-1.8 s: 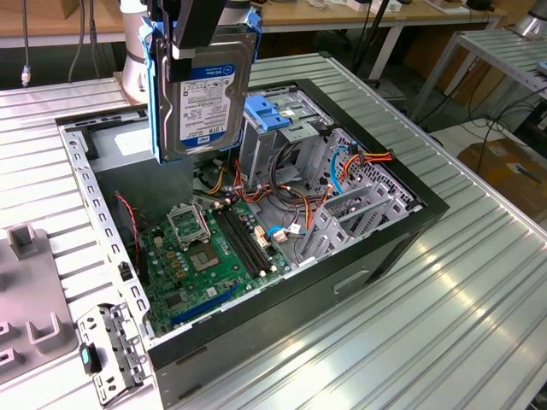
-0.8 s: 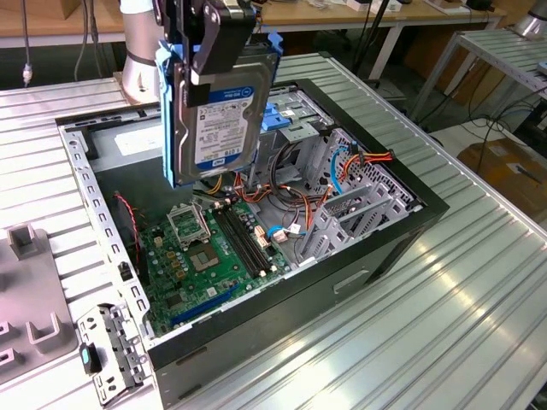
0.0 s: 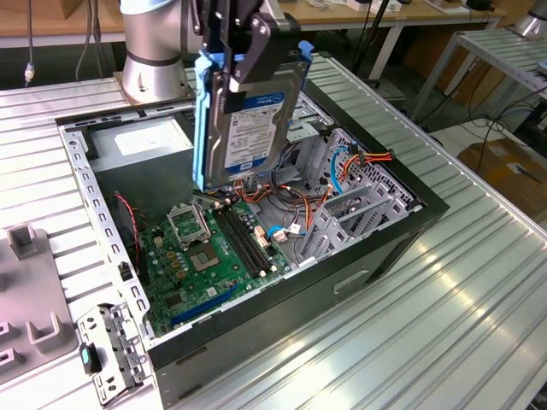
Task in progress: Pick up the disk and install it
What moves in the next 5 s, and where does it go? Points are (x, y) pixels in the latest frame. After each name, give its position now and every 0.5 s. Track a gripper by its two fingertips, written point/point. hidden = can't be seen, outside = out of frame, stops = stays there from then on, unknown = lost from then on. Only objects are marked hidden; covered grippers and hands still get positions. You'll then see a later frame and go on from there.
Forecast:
hard disk in blue caddy: (248, 119) (261, 123) (274, 126) (288, 130) (298, 133) (298, 133) (304, 138) (312, 143) (325, 147) (340, 145) (347, 143)
gripper: (229, 94)/(243, 110) (259, 94)/(273, 109) (267, 97)/(282, 112) (275, 105)/(290, 121) (276, 106)/(292, 123) (276, 106)/(292, 123) (277, 107)/(292, 123) (288, 117)/(304, 134) (305, 120)/(321, 136) (320, 118)/(337, 134) (330, 117)/(347, 133)

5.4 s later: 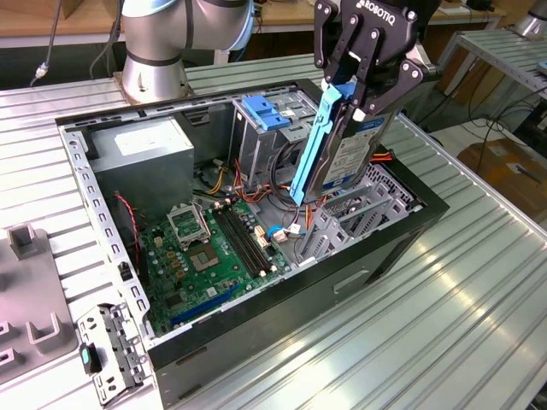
hard disk in blue caddy: (351, 143) (352, 144) (353, 146) (356, 146) (361, 147) (367, 147) (372, 148) (376, 151) (380, 154) stops
gripper: (330, 117)/(347, 133) (330, 117)/(347, 133) (331, 118)/(348, 133) (335, 120)/(351, 136) (340, 121)/(357, 136) (350, 118)/(367, 134) (355, 123)/(372, 139) (362, 130)/(379, 146) (367, 130)/(384, 145) stops

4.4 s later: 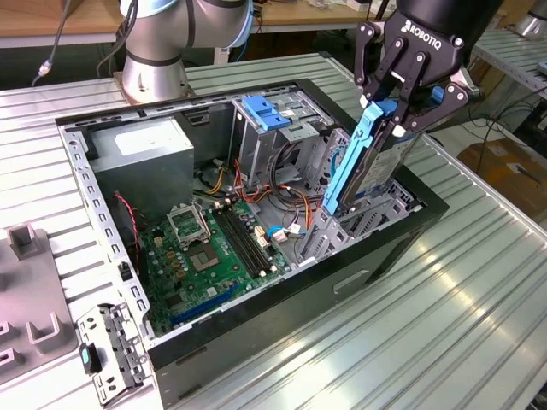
gripper: (367, 130)/(384, 145) (367, 130)/(384, 145) (367, 130)/(384, 145) (367, 133)/(384, 148) (366, 137)/(383, 152) (371, 136)/(387, 151) (375, 134)/(392, 149) stops

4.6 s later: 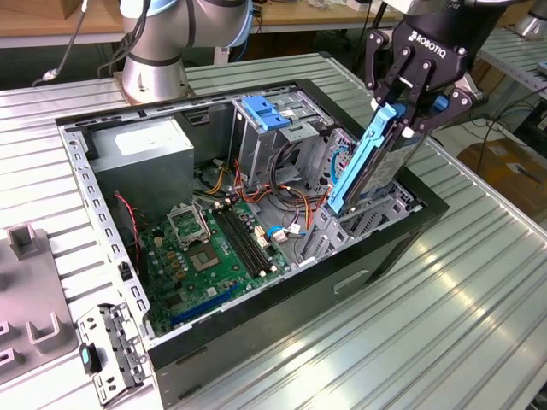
gripper: (379, 130)/(395, 144) (377, 130)/(393, 145) (378, 130)/(394, 144) (380, 128)/(396, 143) (382, 127)/(399, 141) (383, 127)/(399, 141) (388, 125)/(404, 139) stops

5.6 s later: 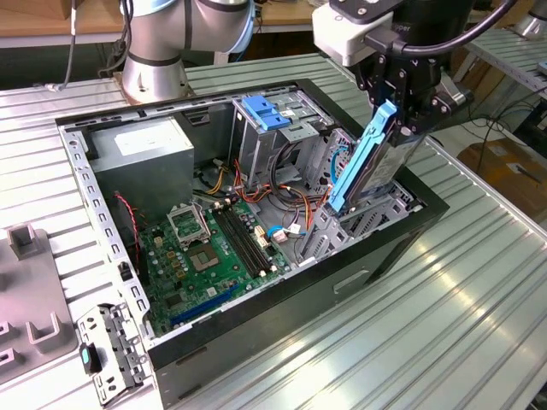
hard disk in blue caddy: (384, 157) (381, 160) (379, 163) (365, 187) (344, 225) stops
gripper: (383, 123)/(400, 137) (381, 125)/(397, 139) (381, 125)/(397, 140) (379, 130)/(395, 145) (375, 130)/(396, 148) (372, 137)/(391, 155) (371, 147)/(382, 157) (369, 157)/(370, 157) (367, 161)/(368, 161) (365, 165)/(365, 165) (361, 167)/(362, 168)

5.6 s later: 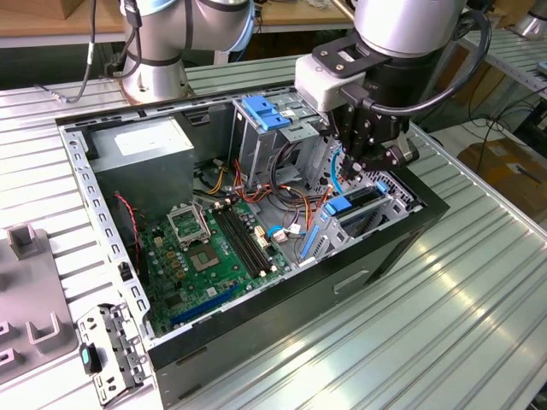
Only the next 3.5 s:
gripper: (352, 171)/(353, 172) (341, 177)/(341, 177) (340, 179)/(340, 180) (347, 181)/(348, 181) (348, 181)/(348, 182) (348, 181)/(348, 182) (348, 181)/(348, 182) (353, 180)/(353, 180)

